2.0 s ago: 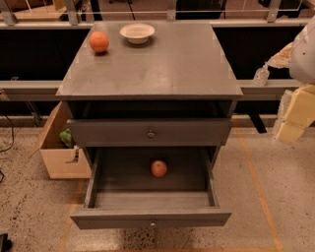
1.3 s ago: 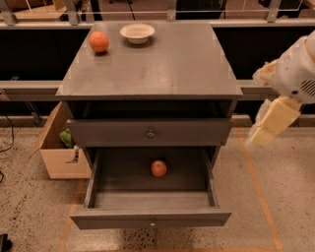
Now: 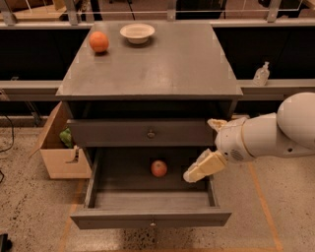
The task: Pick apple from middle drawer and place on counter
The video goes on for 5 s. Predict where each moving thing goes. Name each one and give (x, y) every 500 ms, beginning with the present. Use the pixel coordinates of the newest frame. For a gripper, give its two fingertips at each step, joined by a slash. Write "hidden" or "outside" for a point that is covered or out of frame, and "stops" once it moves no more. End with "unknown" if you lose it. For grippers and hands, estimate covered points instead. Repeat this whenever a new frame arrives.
white robot gripper with yellow fingers: (187, 178)/(209, 122) (183, 183)/(206, 129) (170, 199)/(196, 150) (163, 201)/(192, 157) (161, 192)/(194, 153) (162, 194)/(193, 154) (161, 196)/(190, 159) (157, 192)/(186, 159) (153, 188)/(181, 156) (150, 184)/(178, 154) (149, 184)/(176, 154)

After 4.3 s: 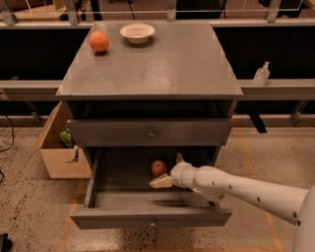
red apple: (159, 168) (159, 168) (158, 168) (158, 168) (157, 169) (158, 168) (167, 169) (178, 171) (191, 171) (199, 169) (203, 160)
white robot gripper with yellow fingers: (151, 185)/(179, 154) (149, 184)/(177, 154) (147, 183)/(175, 155) (146, 181)/(171, 157) (148, 174)/(163, 161) (150, 173)/(166, 160) (157, 173)/(174, 161) (167, 175)/(185, 162) (178, 174)/(198, 162) (186, 172)/(207, 160) (189, 163)/(211, 150)

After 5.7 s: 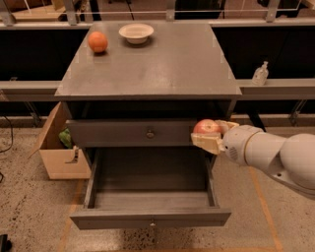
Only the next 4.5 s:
red apple: (207, 133) (206, 109) (204, 85) (186, 72) (170, 66) (161, 65) (159, 68) stops
white robot gripper with yellow fingers: (192, 136)/(217, 122) (190, 114)/(215, 97) (188, 92)/(214, 72) (171, 79)/(195, 60) (157, 73)/(179, 55) (149, 71)/(169, 55) (148, 74)/(168, 59) (146, 77)/(174, 58) (156, 78)/(190, 57) (166, 79)/(204, 56)

